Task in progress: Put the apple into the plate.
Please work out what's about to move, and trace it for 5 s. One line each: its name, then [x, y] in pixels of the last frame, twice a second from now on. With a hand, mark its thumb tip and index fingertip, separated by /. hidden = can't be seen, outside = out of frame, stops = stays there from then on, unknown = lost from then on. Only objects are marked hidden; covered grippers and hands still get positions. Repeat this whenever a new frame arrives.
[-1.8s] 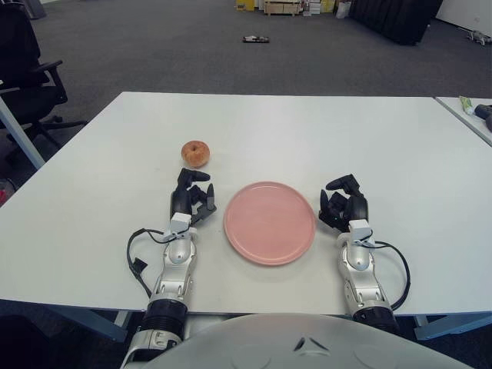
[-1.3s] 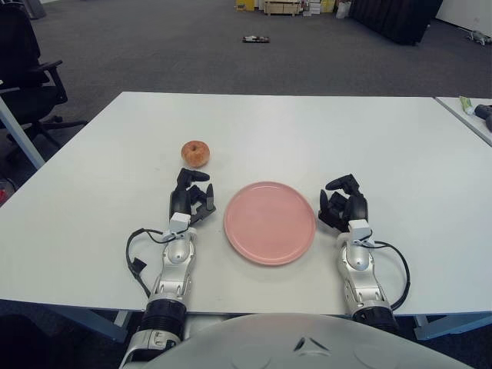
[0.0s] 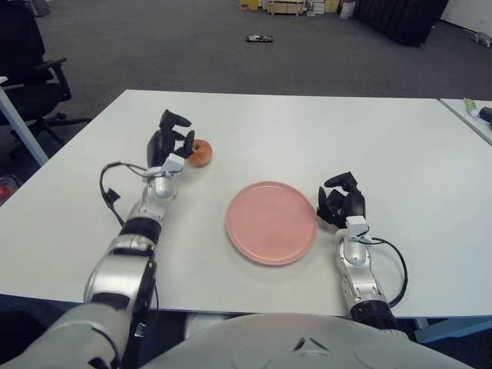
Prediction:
left robot hand: [192, 131]/[190, 125] [206, 122]/[193, 95] [210, 137]/[196, 102] [214, 150]/[199, 109] [216, 159]/[202, 121] [214, 165]/[201, 132] [213, 163]/[200, 133] [212, 162]/[200, 136] [211, 162]/[201, 138] [208, 165]/[202, 144] [205, 169]/[203, 147]
right robot hand: [321, 188]/[325, 184] [320, 186]/[324, 183] [321, 185]/[325, 183] [322, 184]/[327, 182] [324, 185]/[328, 183] [327, 187]/[332, 184] [330, 189]/[335, 186] [333, 191]/[338, 188] [335, 192]/[339, 189] stops

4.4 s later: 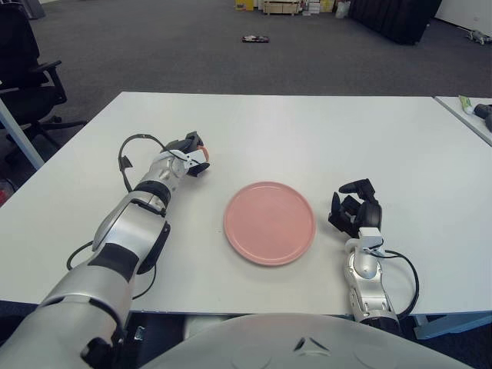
red apple: [194, 156] [193, 158] [192, 160] [192, 162] [193, 162] [196, 161] [206, 149] [228, 128] [241, 146] [252, 175] [263, 204]
left robot hand: [208, 165]/[202, 144] [205, 168]/[203, 147] [203, 171]/[203, 149] [203, 172]/[203, 150] [203, 172]/[204, 151] [205, 172]/[207, 151] [214, 161]/[219, 138] [233, 143]/[242, 117] [242, 162]/[258, 141] [247, 191]/[271, 176] [253, 220]/[283, 211]

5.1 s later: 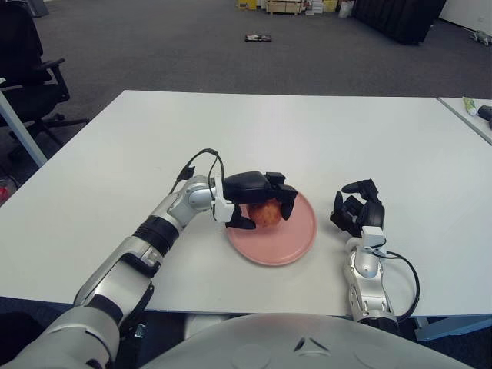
red apple: [265, 210] [265, 216] [264, 222] [268, 232] [274, 241] [273, 241] stops
left robot hand: [254, 226]/[286, 218] [253, 231]/[284, 225] [252, 236]/[282, 232] [258, 246]/[296, 236] [266, 258]/[313, 240] [264, 240]/[310, 212] [262, 221]/[306, 185] [254, 203]/[292, 160] [237, 185]/[260, 137] [221, 168]/[229, 115] [216, 176]/[221, 140]

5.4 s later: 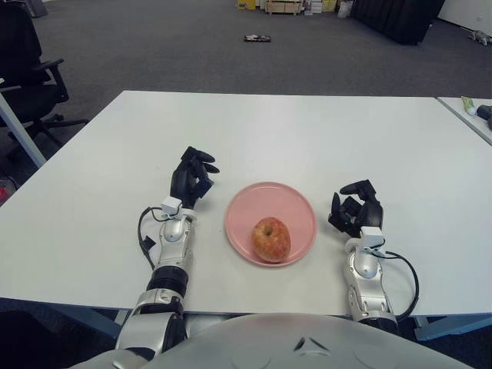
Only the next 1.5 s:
left robot hand: [211, 182]/[214, 160] [214, 186]/[217, 167] [215, 189]/[219, 170] [217, 191]/[220, 171]

